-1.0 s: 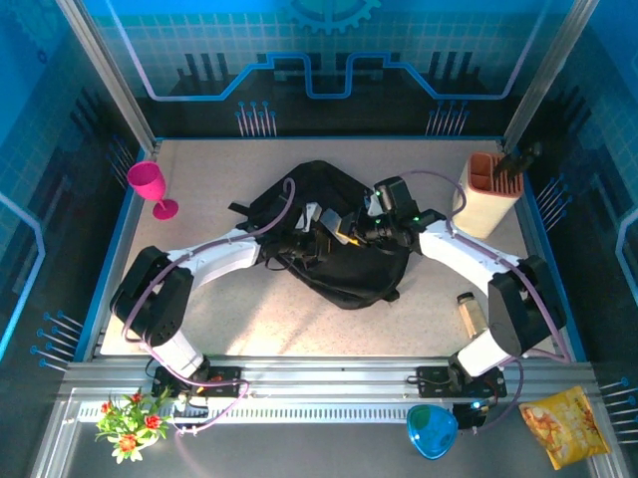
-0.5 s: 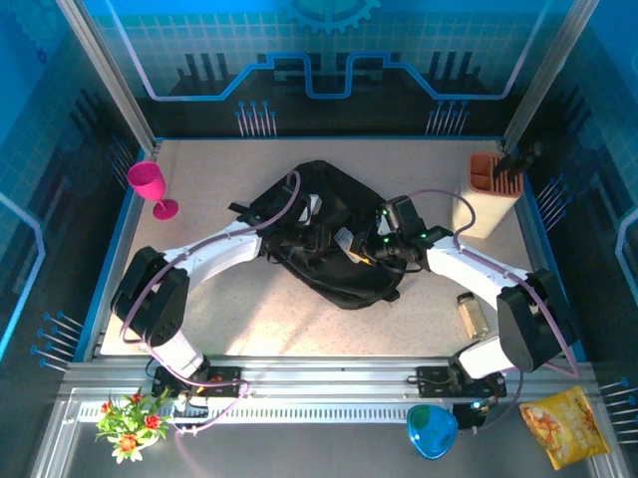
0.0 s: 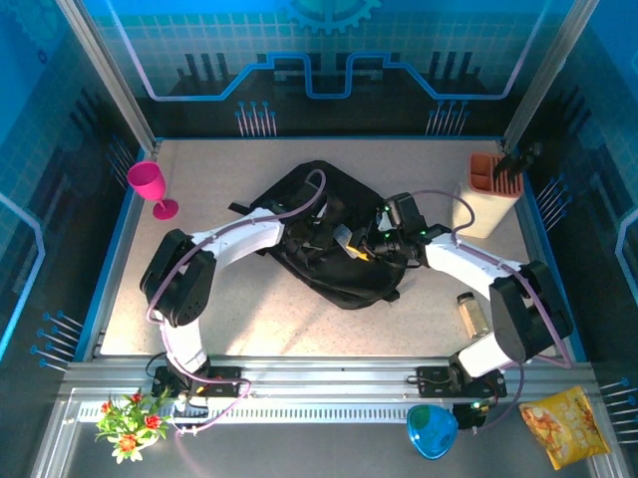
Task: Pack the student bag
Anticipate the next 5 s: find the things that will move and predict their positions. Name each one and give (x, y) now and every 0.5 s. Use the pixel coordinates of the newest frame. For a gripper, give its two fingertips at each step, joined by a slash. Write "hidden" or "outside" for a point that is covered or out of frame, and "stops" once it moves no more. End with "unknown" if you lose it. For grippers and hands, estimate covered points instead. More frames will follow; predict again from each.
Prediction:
robot's left gripper: (311, 236)/(325, 240) (309, 236)/(322, 240) (313, 235)/(315, 235) (314, 234)/(320, 236) (288, 222)/(309, 222) (262, 225)/(285, 219) (241, 244)/(265, 231) (226, 252)/(254, 233) (226, 253)/(254, 234) (241, 257)/(263, 238) (281, 253)/(291, 240)
robot's right gripper: (350, 247)/(354, 251) (351, 246)/(355, 250) (353, 248)/(357, 251) (336, 234)/(341, 238) (345, 238)/(356, 245) (331, 230)/(333, 231) (326, 233)/(340, 233) (299, 250)/(311, 241) (300, 248)/(308, 240) (303, 244)/(303, 244) (313, 235)/(313, 234)

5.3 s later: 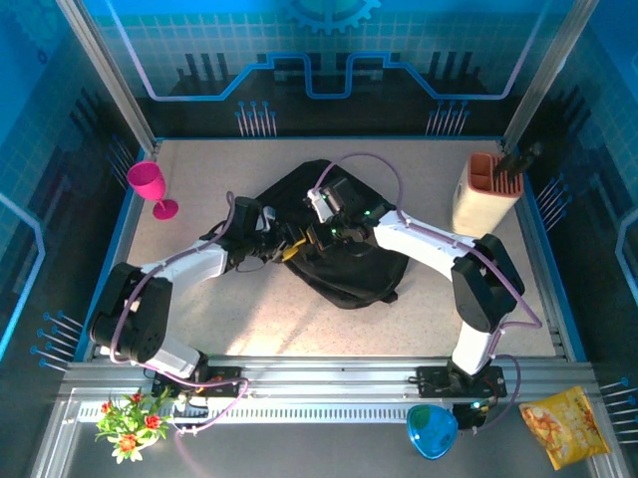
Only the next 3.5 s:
black backpack: (331, 233) (333, 229) (335, 224) stops
robot's left gripper: (297, 248)/(304, 240) (304, 244)/(304, 243) (301, 239)/(301, 239) (263, 209)/(286, 197) (189, 244)/(224, 230) (181, 241)/(216, 230) (200, 227)/(233, 223) (201, 224)/(235, 221)
robot's right gripper: (313, 235)/(314, 234) (336, 222)/(336, 222) (366, 199)/(366, 199) (375, 192)/(411, 191) (439, 227)/(477, 235) (437, 233)/(473, 238) (419, 224)/(454, 223) (418, 222)/(452, 221)

